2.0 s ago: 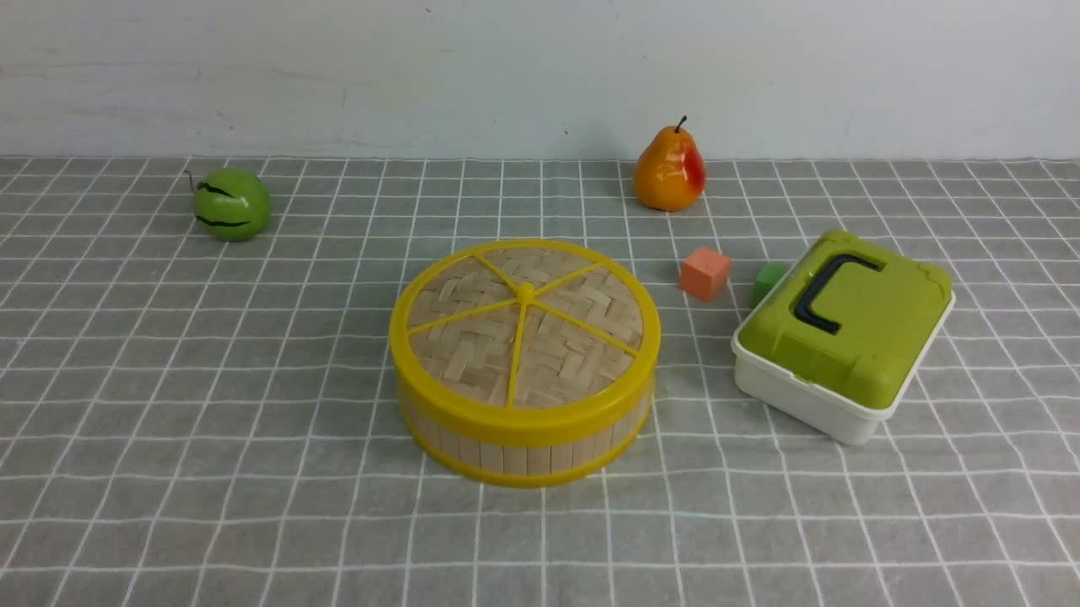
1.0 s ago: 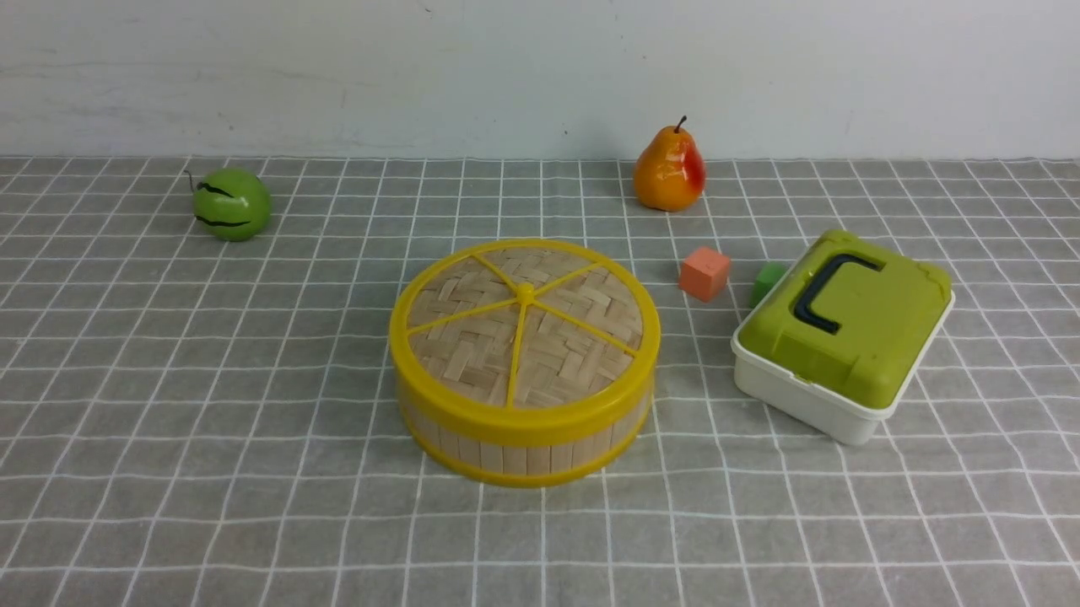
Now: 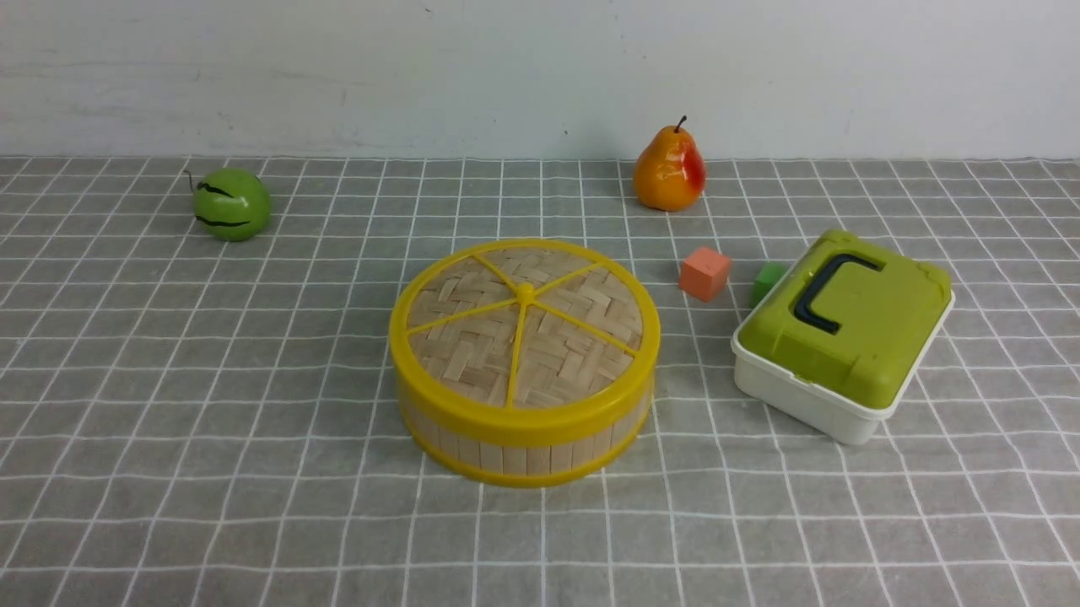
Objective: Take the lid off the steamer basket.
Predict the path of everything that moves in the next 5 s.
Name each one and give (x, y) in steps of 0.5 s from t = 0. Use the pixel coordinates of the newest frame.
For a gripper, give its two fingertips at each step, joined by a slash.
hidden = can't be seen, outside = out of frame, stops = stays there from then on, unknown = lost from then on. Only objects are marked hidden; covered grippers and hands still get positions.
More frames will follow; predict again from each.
yellow-rimmed woven steamer lid: (525, 330) (525, 330) (525, 330) (525, 330) (525, 330) (525, 330) (525, 330) (487, 295) (300, 117) (152, 248) (240, 363)
robot's left gripper: outside outside outside (229, 38)/(229, 38) (520, 213)/(523, 214) (517, 262)/(561, 279) (516, 289)/(549, 302) (521, 288)/(535, 294) (342, 37)/(360, 40) (130, 187)/(150, 187) (226, 327)/(241, 326)

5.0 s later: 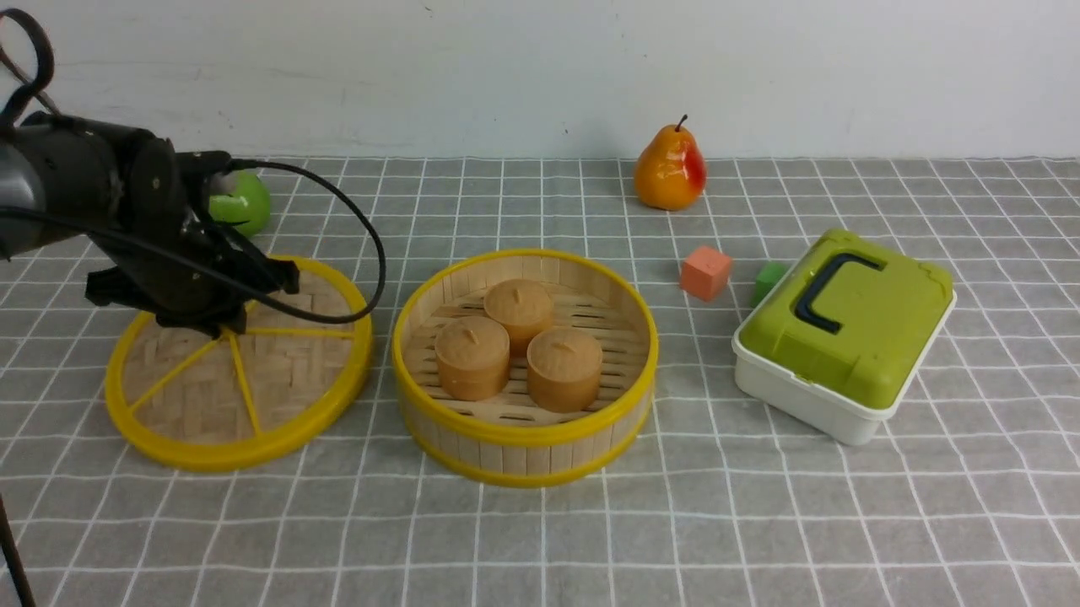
robot's left gripper: (226, 327)/(241, 326) (214, 280)/(261, 269) (5, 9)/(24, 2) outside outside outside outside outside stops

